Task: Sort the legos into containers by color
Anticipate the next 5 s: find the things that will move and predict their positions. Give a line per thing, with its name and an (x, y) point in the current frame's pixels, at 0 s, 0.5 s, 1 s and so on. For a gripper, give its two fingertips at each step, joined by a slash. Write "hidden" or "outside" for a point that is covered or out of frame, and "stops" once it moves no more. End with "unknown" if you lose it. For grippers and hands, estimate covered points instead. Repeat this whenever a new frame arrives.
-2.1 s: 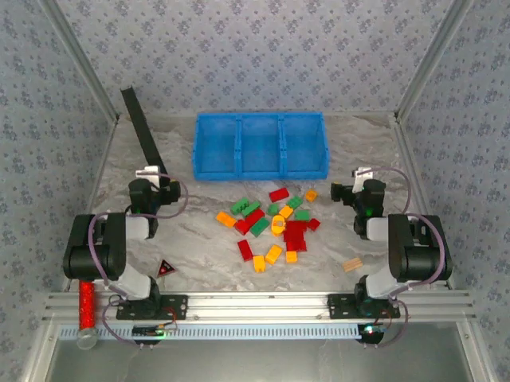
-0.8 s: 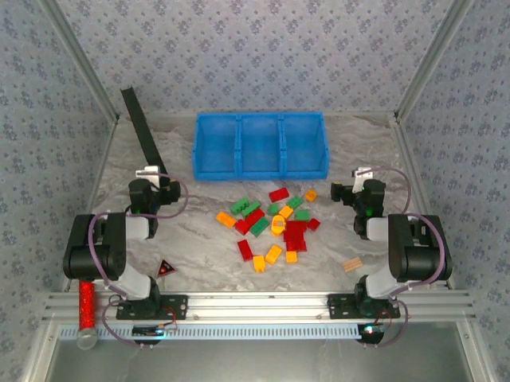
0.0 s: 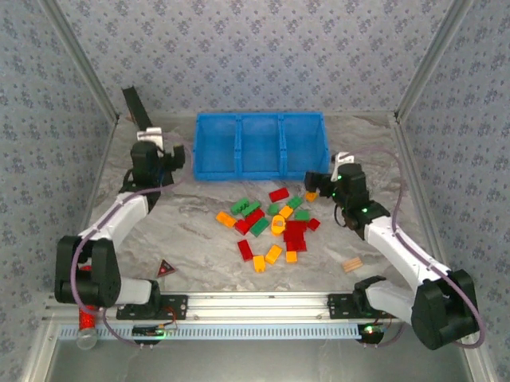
folded chessboard: (147, 135) (154, 140) (161, 144) (165, 147) stops
small yellow square brick: (292, 256) hidden hidden hidden hidden hidden hidden hidden hidden hidden (304, 162)
robot's left gripper: (147, 150)/(176, 147) (183, 141)/(210, 145) (187, 151)/(213, 155) (189, 154)/(215, 159) (190, 157)/(216, 161) (200, 172)/(225, 178) (217, 213)/(240, 215) (233, 247)/(254, 247) (249, 260)/(268, 261) (252, 265)/(268, 265) (255, 265)/(264, 265)
robot's right gripper: (311, 173)/(338, 175) (281, 237)/(305, 239) (287, 252)/(311, 255) (286, 254)/(309, 256) (289, 257)/(304, 257) (290, 259)/(298, 258) (309, 203)/(317, 203) (311, 151)/(319, 150) (302, 154)/(309, 153) (297, 155)/(307, 154) (295, 154)/(309, 152)

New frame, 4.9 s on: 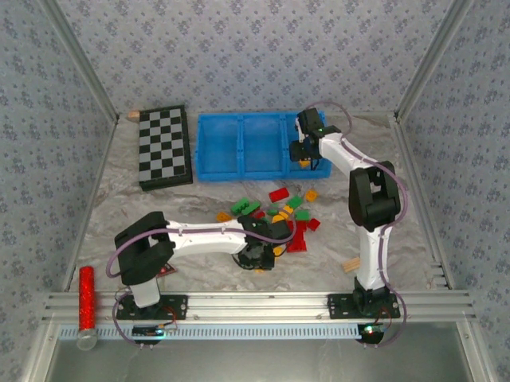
yellow rounded brick: (259, 263) (258, 261) hidden hidden hidden hidden hidden hidden (296, 158) (296, 158) hidden
robot's left gripper: (255, 265)/(264, 265) (254, 263)/(262, 264) (275, 190)/(283, 191) (300, 144)/(308, 146) (300, 142)/(308, 144) (301, 153)/(309, 155) (300, 154)/(313, 157) (298, 153)/(312, 156) (283, 152)/(300, 156) (258, 198)/(274, 203) (264, 213)/(281, 217)
robot's right gripper: (295, 155)/(308, 153) (297, 150)/(313, 149) (308, 188)/(323, 190) (305, 189)/(320, 193) (306, 194)/(321, 198) (306, 196)/(320, 200) (305, 195)/(320, 199) (309, 192)/(316, 194) (310, 186)/(317, 187) (305, 155)/(312, 155) (297, 157)/(304, 157)

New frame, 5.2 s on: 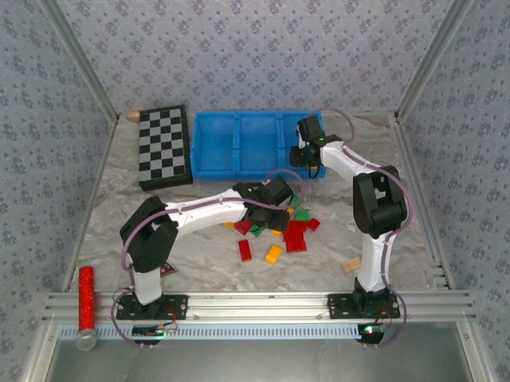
yellow basket piece: (278, 225) (278, 225) (277, 225) (277, 222) (280, 211) hidden hidden hidden (303, 157) hidden hidden
robot's left gripper: (265, 220)/(282, 223) (268, 223)/(285, 226) (270, 224)/(286, 226) (272, 224)/(283, 225) (280, 192)/(290, 194) (300, 149)/(310, 151) (299, 151)/(308, 153) (293, 157)/(306, 159) (298, 146)/(315, 149) (252, 123)/(272, 123) (214, 195)/(234, 193)
robot's right gripper: (296, 160)/(303, 160) (293, 161)/(305, 161) (296, 161)/(308, 161) (305, 171)/(318, 171) (309, 205)/(322, 206) (299, 211)/(313, 211) (295, 215)/(309, 214) (295, 215)/(306, 214) (300, 209)/(312, 209) (297, 186)/(308, 185) (265, 151)/(276, 149)

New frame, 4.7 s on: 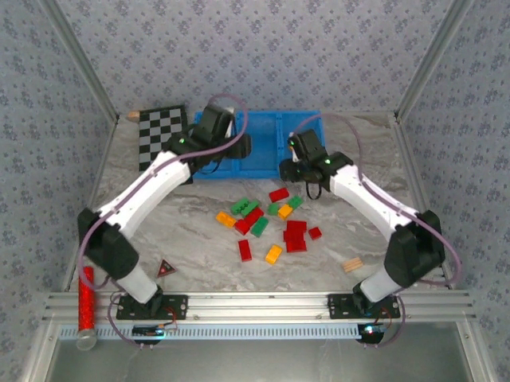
red rectangular brick: (245, 250) (245, 250) (245, 250) (245, 250) (243, 251) (237, 247) hidden hidden hidden (223, 159) (223, 159)
robot's left gripper: (226, 144)/(246, 143) (220, 219)/(240, 218) (234, 243)/(254, 241) (235, 251)/(253, 249) (234, 255)/(250, 254) (234, 254)/(243, 253) (223, 190)/(231, 189) (216, 150)/(224, 148) (216, 155)/(224, 153) (212, 161)/(225, 158) (212, 150)/(226, 147)
robot's right gripper: (285, 170)/(297, 169) (256, 151)/(267, 148) (255, 166)/(264, 162) (253, 166)/(265, 162) (252, 165)/(267, 159) (269, 166)/(286, 160) (309, 198)/(328, 198) (311, 223)/(329, 227) (309, 229)/(326, 232) (309, 232)/(324, 234) (313, 234)/(321, 235)

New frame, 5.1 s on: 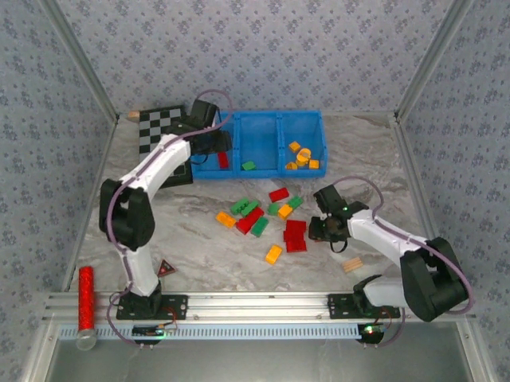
yellow rectangular brick: (226, 219) (226, 219) (226, 219) (226, 219) (226, 219) (226, 221) (225, 222) (225, 224) (233, 207) (265, 160) hidden
robot's left gripper: (211, 147)/(226, 144) (191, 179)/(207, 174) (191, 221)/(206, 214) (199, 232)/(213, 223) (205, 233)/(219, 224) (213, 222)/(228, 212) (219, 221)/(231, 215) (219, 222)/(228, 219) (227, 204)/(236, 202) (260, 151)/(268, 150) (290, 147)/(298, 147)
robot's right gripper: (314, 234)/(322, 235) (293, 170)/(301, 170) (233, 130)/(240, 128) (219, 152)/(225, 149) (213, 159)/(222, 151) (215, 160)/(225, 151) (234, 152)/(245, 145) (293, 177)/(308, 176) (300, 238)/(315, 242) (277, 253)/(292, 257) (266, 251)/(282, 255)

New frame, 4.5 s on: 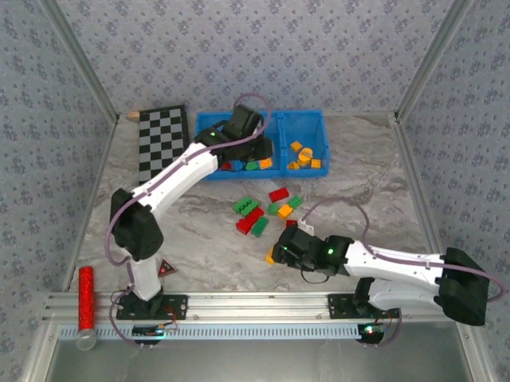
yellow rectangular brick: (265, 160) hidden hidden hidden (306, 162) stops
robot's left gripper: (259, 152)/(267, 150) (290, 147)/(298, 147) (303, 140)/(311, 140) (300, 147)/(310, 147) (299, 144)/(314, 144) (296, 136)/(311, 137) (239, 135)/(257, 137) (212, 192)/(230, 190) (228, 208)/(246, 203) (232, 222)/(249, 218) (231, 227)/(249, 224)
robot's right gripper: (277, 253)/(292, 258) (266, 251)/(282, 255) (264, 252)/(281, 256) (264, 252)/(281, 256) (265, 249)/(282, 253) (268, 252)/(280, 255) (276, 248)/(284, 249) (326, 198)/(333, 200) (313, 155)/(320, 156) (301, 153)/(309, 152) (297, 154)/(310, 153)

